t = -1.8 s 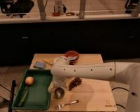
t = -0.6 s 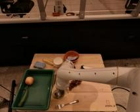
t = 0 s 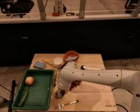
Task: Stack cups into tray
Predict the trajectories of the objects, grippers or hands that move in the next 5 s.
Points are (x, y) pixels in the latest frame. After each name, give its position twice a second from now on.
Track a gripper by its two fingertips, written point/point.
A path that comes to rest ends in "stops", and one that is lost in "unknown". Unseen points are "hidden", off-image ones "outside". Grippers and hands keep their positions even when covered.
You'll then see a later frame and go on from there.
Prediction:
small metal cup: (59, 93) (60, 93) (61, 92) (61, 91) (60, 89) (59, 88) (58, 87) (57, 86) (56, 85) (55, 85) (52, 84)
robot's right gripper: (61, 95)/(60, 95) (61, 94)/(60, 94) (59, 93)/(58, 93) (59, 92)/(58, 92) (58, 91)/(57, 91) (57, 89)/(55, 89) (56, 88)/(54, 88) (55, 87)/(54, 88) (55, 87)/(54, 87) (53, 86)/(52, 87) (50, 86)/(48, 87)

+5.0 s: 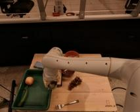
small metal cup: (52, 84) (46, 85) (41, 87) (39, 88) (38, 89) (36, 91) (36, 93) (37, 91) stops
robot's right gripper: (50, 86)/(48, 87) (42, 88)/(41, 88) (38, 90)/(37, 91) (38, 90)/(34, 93) (42, 88)/(28, 96) (42, 87)/(26, 96) (42, 87)/(25, 95) (42, 84)/(25, 93) (42, 83)/(25, 92) (41, 82)/(24, 91) (41, 82)/(24, 90)

